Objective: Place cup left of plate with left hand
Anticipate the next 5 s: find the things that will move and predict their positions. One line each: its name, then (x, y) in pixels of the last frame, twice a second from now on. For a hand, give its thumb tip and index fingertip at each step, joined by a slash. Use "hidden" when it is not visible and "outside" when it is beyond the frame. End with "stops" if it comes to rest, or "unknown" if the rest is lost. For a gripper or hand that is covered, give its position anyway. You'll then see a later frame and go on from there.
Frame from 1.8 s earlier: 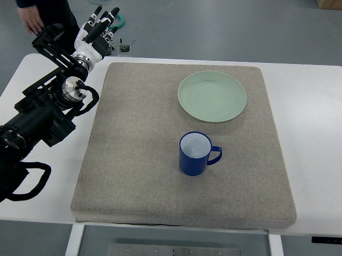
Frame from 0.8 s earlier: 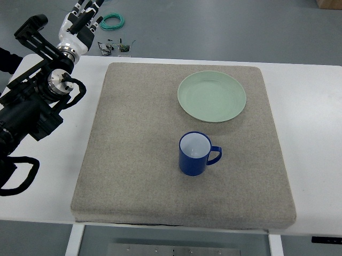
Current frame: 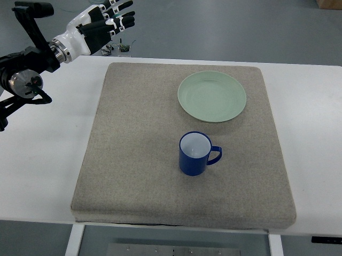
blue mug with white interior: (196, 154) (196, 154) (196, 154) (196, 154) (196, 154) (196, 154) (196, 154) (196, 154) (197, 157) (198, 155) (192, 124)
black and white robot hand: (133, 20)/(133, 2) (148, 102)/(165, 63) (140, 123)/(157, 82) (140, 143)/(157, 102) (152, 156)/(169, 118) (164, 158)/(182, 120) (176, 161)/(194, 123) (187, 164)/(205, 126) (193, 166)/(211, 133) (197, 160)/(209, 135) (192, 129)/(200, 104)

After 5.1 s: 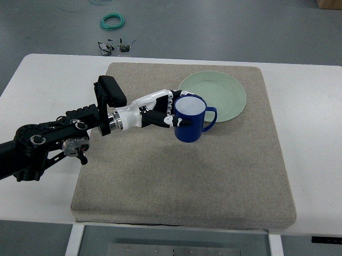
blue mug with white interior: (191, 118) (150, 74) (131, 69) (127, 82) (125, 82) stops
black and white robot hand: (191, 123)/(199, 98) (155, 77)/(149, 52) (139, 72)/(131, 49) (135, 84)/(127, 62) (133, 84)/(124, 63) (132, 87)/(121, 62) (127, 81)/(112, 53) (112, 62)/(97, 36) (84, 25)/(82, 14) (69, 4)/(76, 0) (74, 8)/(83, 0)

